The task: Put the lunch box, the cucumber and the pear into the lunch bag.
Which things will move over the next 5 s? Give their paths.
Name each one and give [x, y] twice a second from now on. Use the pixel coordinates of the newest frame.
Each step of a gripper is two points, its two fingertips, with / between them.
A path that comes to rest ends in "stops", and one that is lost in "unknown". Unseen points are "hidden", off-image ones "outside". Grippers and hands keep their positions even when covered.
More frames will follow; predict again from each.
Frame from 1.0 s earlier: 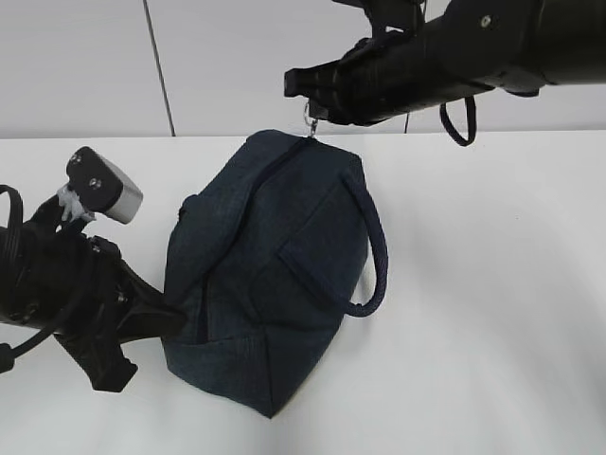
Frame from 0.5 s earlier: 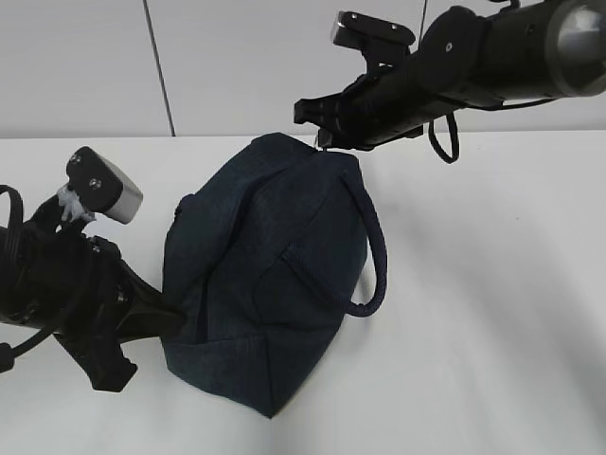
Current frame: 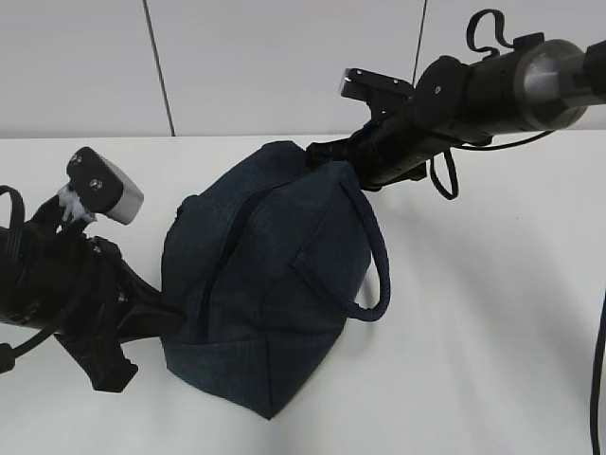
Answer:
robot's left gripper: [179, 321]/[179, 321] [178, 319]/[178, 320] [174, 312]/[184, 334] [94, 316]/[114, 347] outside outside stops
robot's right gripper: [341, 183]/[341, 183] [338, 204]/[338, 204] [306, 158]/[338, 161] [312, 92]/[353, 95] [431, 168]/[477, 165] outside outside stops

